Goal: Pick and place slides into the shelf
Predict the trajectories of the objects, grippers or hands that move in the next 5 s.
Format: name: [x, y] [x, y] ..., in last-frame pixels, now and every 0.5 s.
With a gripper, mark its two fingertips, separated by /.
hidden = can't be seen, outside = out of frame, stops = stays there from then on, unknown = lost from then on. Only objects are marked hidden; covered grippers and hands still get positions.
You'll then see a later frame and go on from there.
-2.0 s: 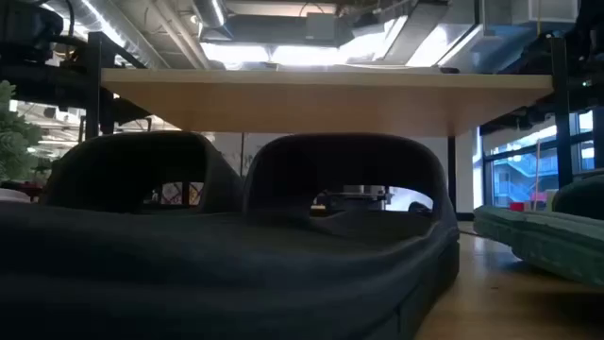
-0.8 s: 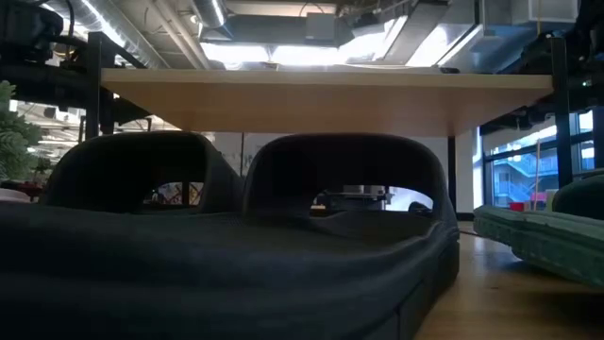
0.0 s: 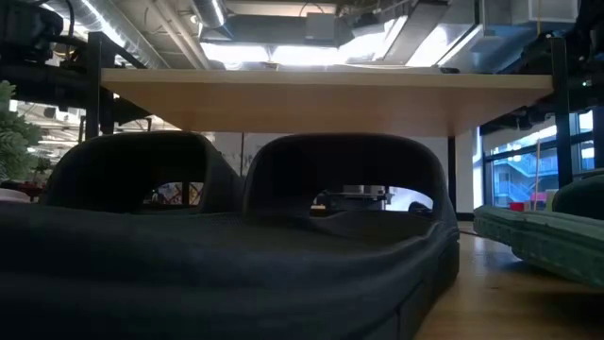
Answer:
robot's left gripper: [166, 108]/[169, 97] [166, 108]/[169, 97] [166, 108]/[169, 97] [166, 108]/[169, 97] [166, 108]/[169, 97] [166, 108]/[169, 97] [166, 107]/[169, 99] [167, 103]/[169, 95] [167, 88]/[169, 79] stops

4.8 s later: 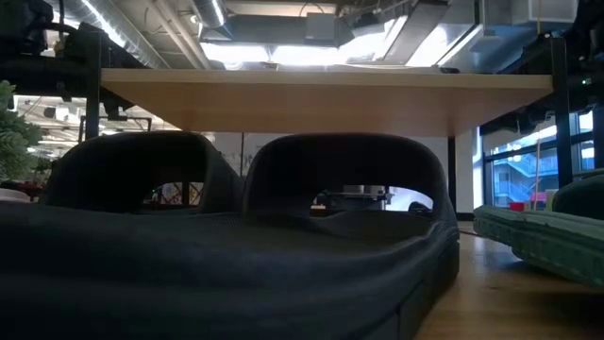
robot's left gripper: [167, 90]/[169, 77] [167, 91]/[169, 78] [167, 91]/[169, 78] [167, 96]/[170, 83] [167, 96]/[170, 83] [167, 95]/[170, 84] [167, 96]/[170, 83] [167, 97]/[170, 85] [166, 108]/[170, 96] stops
robot's right gripper: [464, 100]/[466, 113] [474, 37]/[473, 56] outside outside outside outside outside outside outside outside/[592, 127] outside/[587, 128]

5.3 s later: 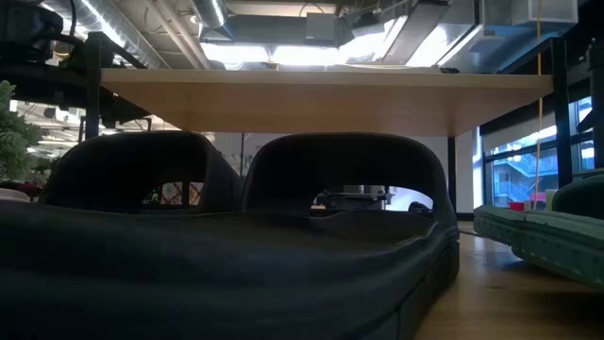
green slide sandal: [551, 217] [551, 217] [549, 216] [545, 209] [542, 187] [545, 128] hidden [374, 21] [404, 28] [435, 39] [449, 41]
robot's right gripper: outside/[587, 126] outside/[587, 129] outside/[590, 131] outside outside outside outside outside [392, 24]/[392, 24] [403, 55]/[403, 55] [410, 65]/[410, 65]

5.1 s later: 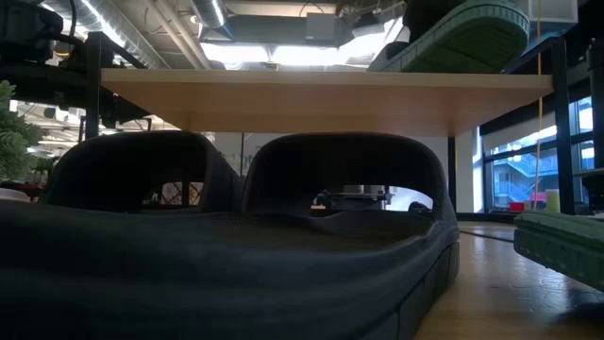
green slide sandal: [451, 42] [451, 41] [453, 43] [456, 50] [459, 59] [455, 61] [441, 60] [411, 61] [412, 61] [412, 60] [421, 57]
wooden shelf with black metal frame: [327, 108] [327, 108] [327, 108] [335, 109] [346, 111] [346, 112] [344, 111] [343, 111] [346, 111] stops
robot's right gripper: [410, 65]/[410, 65] [410, 66]/[410, 65] [413, 68]/[413, 67] [419, 77]/[421, 72] [418, 87]/[422, 82] [416, 89]/[424, 85] [407, 84]/[418, 82] [404, 76]/[413, 74] [405, 76]/[411, 74] [409, 76]/[409, 74] [411, 74]/[411, 74]

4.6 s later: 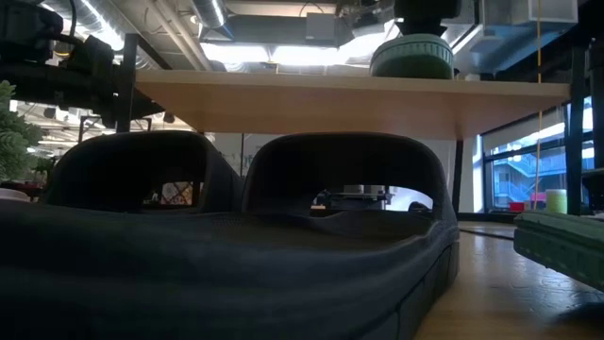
green slide sandal: [412, 59] [423, 57] [432, 53] [436, 50] stops
robot's right gripper: [409, 76]/[409, 74] [412, 72]/[412, 72] [414, 65]/[414, 65] [414, 66]/[411, 63] [417, 68]/[408, 61] [415, 9]/[404, 12] outside outside outside outside outside

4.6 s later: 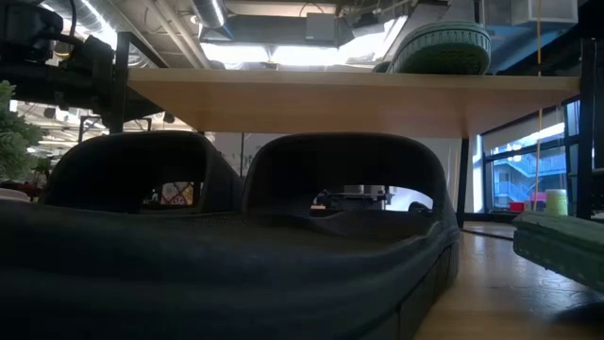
green slide sandal: [568, 247] [562, 250] [556, 252] [551, 249] [549, 242] hidden hidden [326, 37] [317, 43] stops
robot's left gripper: [167, 107]/[170, 96] [167, 108]/[170, 96] [167, 107]/[170, 96] [167, 107]/[170, 96] [167, 107]/[170, 96] [167, 108]/[170, 96] [167, 108]/[170, 96] [166, 107]/[170, 95] [163, 47]/[157, 23] [200, 60]/[202, 33] [248, 71]/[251, 43]
robot's right gripper: outside outside outside outside outside outside outside [335, 31]/[335, 31] [306, 44]/[307, 44] [305, 36]/[306, 36] [307, 30]/[308, 30]

